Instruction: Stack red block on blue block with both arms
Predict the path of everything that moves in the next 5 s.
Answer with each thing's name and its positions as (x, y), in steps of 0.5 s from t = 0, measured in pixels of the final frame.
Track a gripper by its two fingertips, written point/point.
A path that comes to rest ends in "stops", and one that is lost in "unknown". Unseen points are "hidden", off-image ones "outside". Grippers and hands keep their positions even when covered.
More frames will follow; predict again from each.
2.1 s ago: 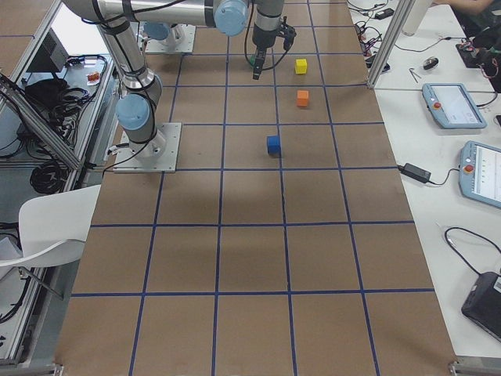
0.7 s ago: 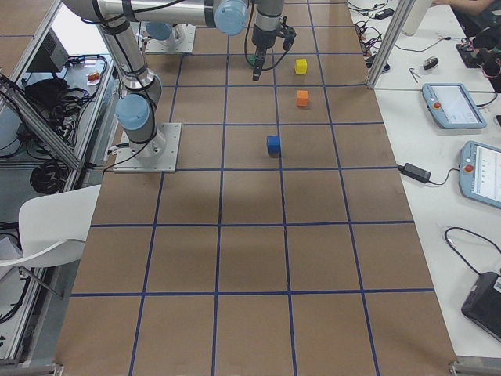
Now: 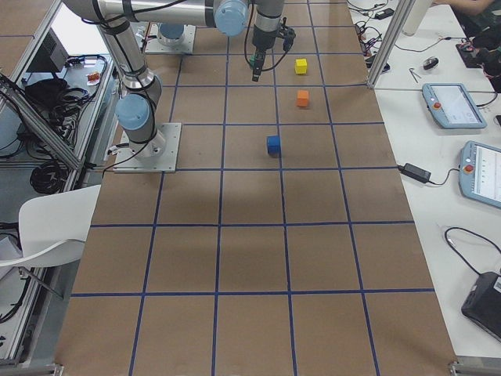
red block: hidden hidden hidden hidden hidden (275, 59) (275, 63) (275, 72) (275, 80) stops
robot's left gripper: (262, 8)/(262, 16) (260, 17)/(259, 25) (261, 24)/(260, 31) (265, 23)/(264, 28) (278, 21)/(277, 26) (278, 44)/(278, 50) (274, 66)/(275, 72) (275, 74)/(275, 80) (275, 75)/(276, 83) (280, 60)/(282, 71) (279, 25)/(277, 34)

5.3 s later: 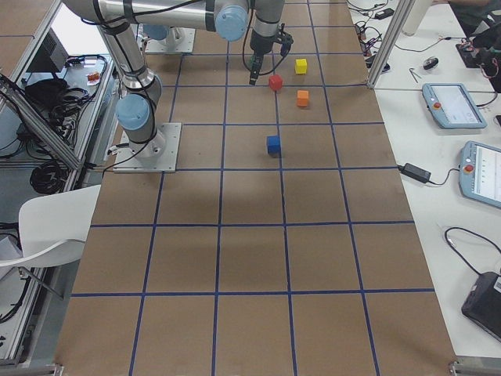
robot's left gripper: (272, 3)/(271, 13) outside outside stops
robot's right gripper: (255, 69)/(252, 84) (255, 69)/(252, 84) (256, 70)/(253, 85) (268, 68)/(267, 83) (273, 64)/(275, 77) (271, 64)/(275, 77) (271, 67)/(276, 79) (269, 72)/(277, 84) (267, 77)/(275, 88) (269, 80)/(274, 87) (271, 75)/(275, 82)

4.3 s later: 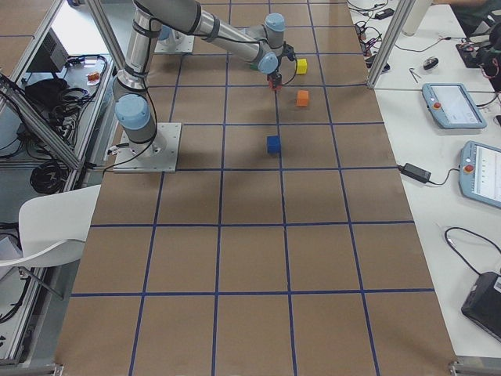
red block: (276, 82) (276, 78) (276, 81) (273, 99) (271, 118) (270, 129) (271, 132) stops
robot's right gripper: (268, 80)/(274, 88) (270, 78)/(275, 85) (270, 76)/(273, 84) (266, 90)/(268, 99) (263, 111)/(266, 120) (262, 129)/(266, 138) (263, 132)/(267, 141) stops

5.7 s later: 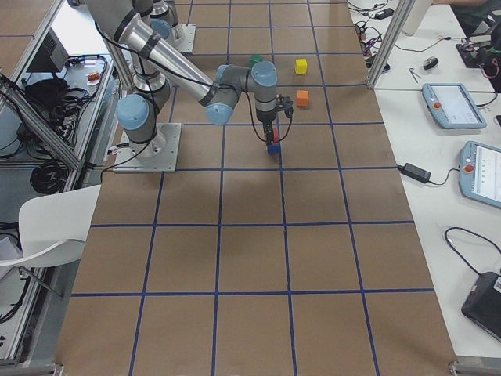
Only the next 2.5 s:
robot's right gripper: (266, 128)/(270, 145) (269, 114)/(272, 131) (270, 82)/(269, 100) (265, 63)/(263, 80) (260, 58)/(259, 75) (260, 57)/(259, 74)

